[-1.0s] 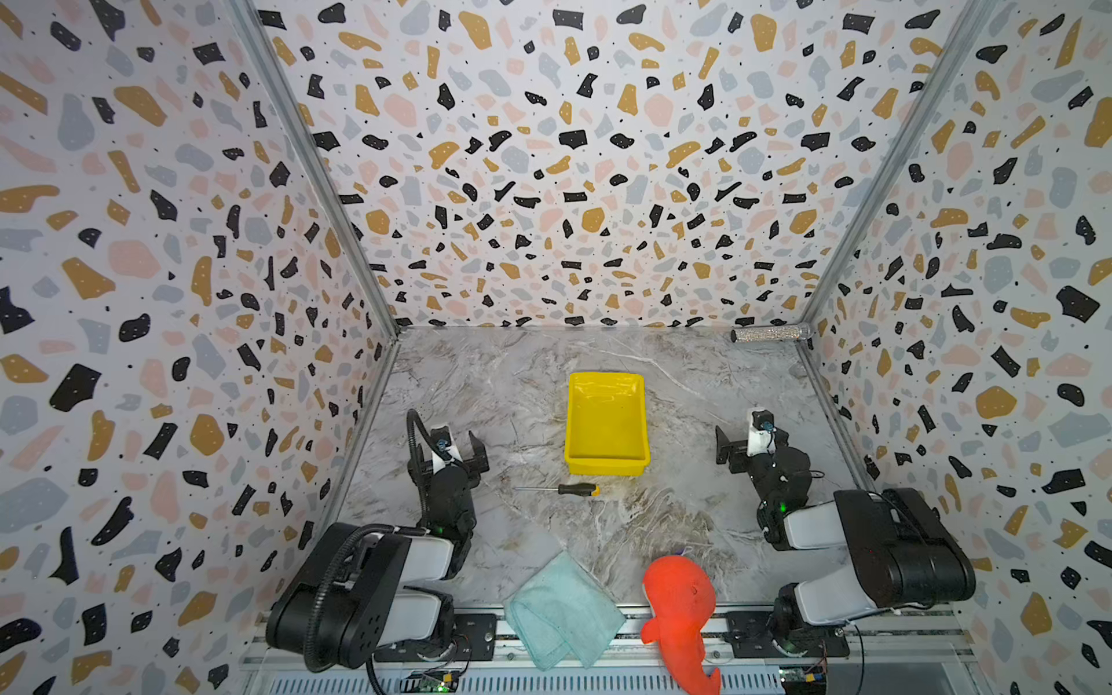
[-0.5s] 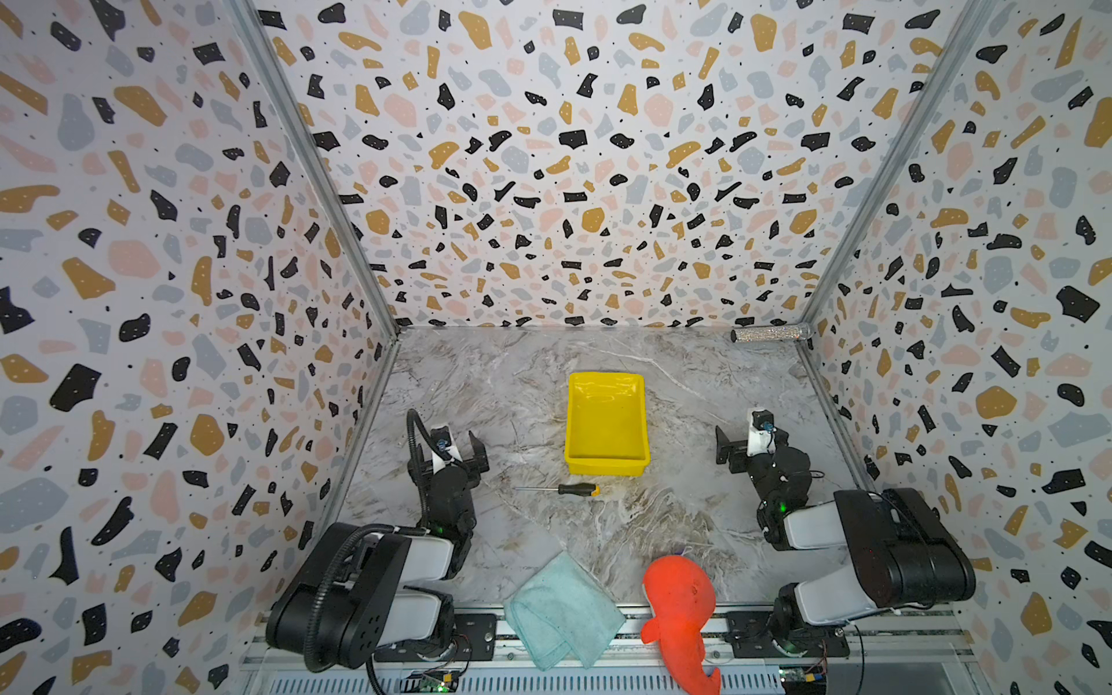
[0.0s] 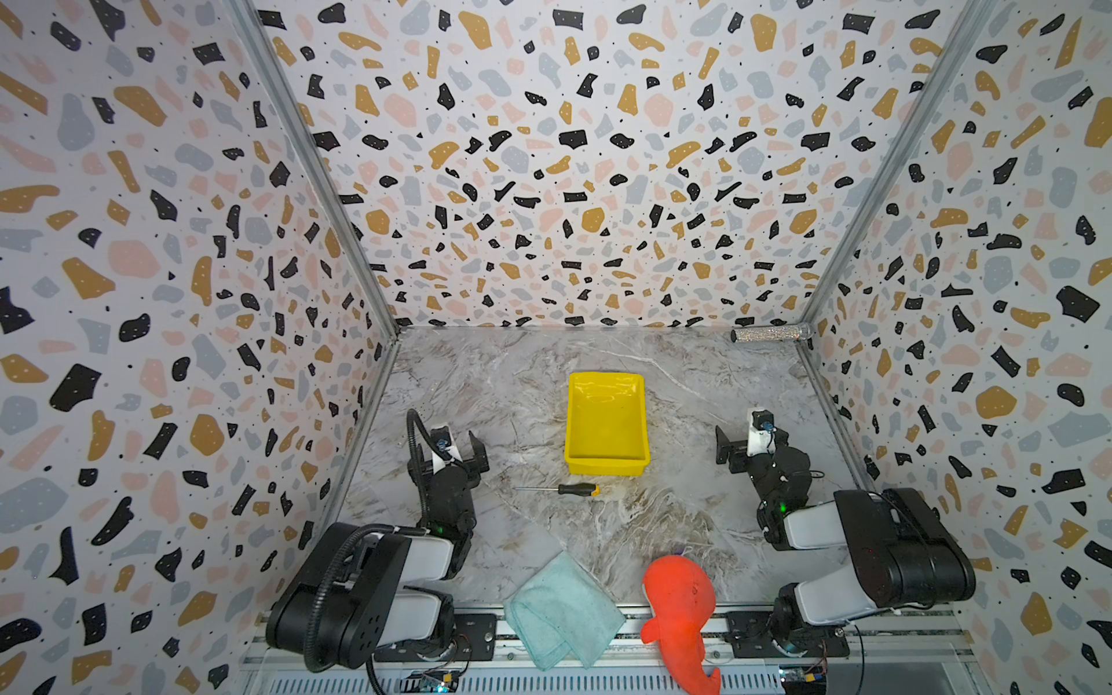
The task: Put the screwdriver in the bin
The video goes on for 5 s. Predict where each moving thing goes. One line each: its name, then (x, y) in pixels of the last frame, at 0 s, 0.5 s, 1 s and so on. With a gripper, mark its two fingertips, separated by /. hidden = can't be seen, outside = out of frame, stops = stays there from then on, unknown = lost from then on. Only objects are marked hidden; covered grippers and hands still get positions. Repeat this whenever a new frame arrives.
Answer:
left gripper: (415, 441)/(471, 433) (414, 440)/(469, 431) (406, 466)/(460, 446) (401, 482)/(455, 456) stops
right gripper: (718, 426)/(773, 426) (719, 424)/(775, 424) (670, 448)/(717, 440) (615, 490)/(651, 474) (584, 508)/(607, 488) (571, 507)/(588, 485) (570, 513)/(582, 487) (561, 493)/(580, 480) (565, 507)/(580, 488) stops

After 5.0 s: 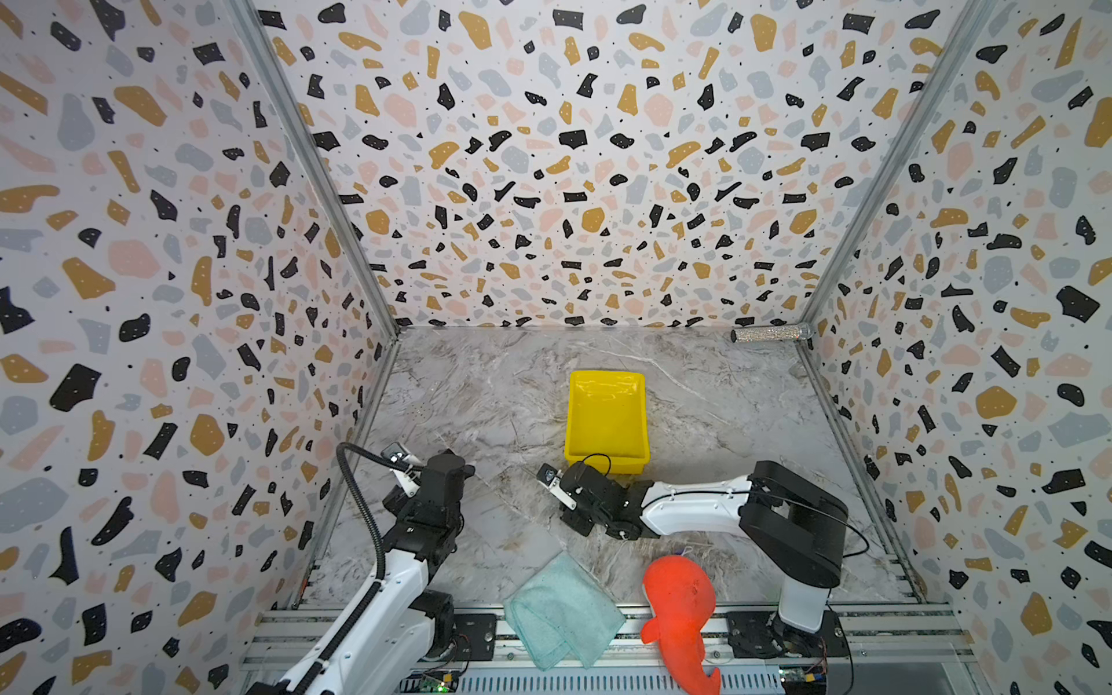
black and yellow screwdriver: (566, 493) (578, 459) (612, 422) stops
left gripper: (400, 483)/(455, 457) (400, 483)/(455, 457) (400, 483)/(455, 457) (400, 483)/(455, 457) (405, 481)/(458, 455) (405, 481)/(459, 455) (405, 476)/(459, 450) (407, 461)/(459, 437) (410, 448)/(464, 432) (419, 443)/(474, 434) (420, 441)/(476, 433)
right gripper: (561, 513)/(577, 492) (580, 476)/(596, 462) (612, 434)/(627, 427) (605, 416)/(637, 409) (690, 405)/(744, 404) (730, 430)/(787, 432) stops

